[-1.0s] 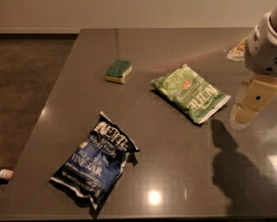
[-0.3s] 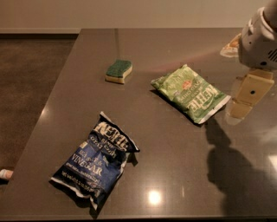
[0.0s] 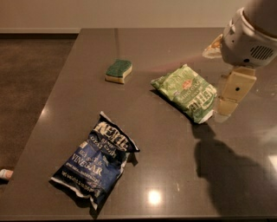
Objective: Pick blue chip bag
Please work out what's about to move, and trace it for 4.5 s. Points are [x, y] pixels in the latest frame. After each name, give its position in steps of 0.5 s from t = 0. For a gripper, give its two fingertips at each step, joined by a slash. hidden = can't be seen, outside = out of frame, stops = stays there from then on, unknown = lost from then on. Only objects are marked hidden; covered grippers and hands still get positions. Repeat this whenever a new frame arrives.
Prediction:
blue chip bag: [97, 160] [97, 160] [97, 160] [97, 160] [97, 160] [97, 160] [97, 160] [97, 152] [100, 128] [104, 100]
robot gripper: [204, 54]/[220, 120] [182, 69]/[203, 134] [154, 85]/[182, 153] [123, 101]/[157, 174] [93, 118]/[133, 196] [77, 127]/[120, 197] [79, 138]/[111, 190] [85, 140]/[105, 174] [91, 121]/[104, 148] [95, 92]/[108, 120]

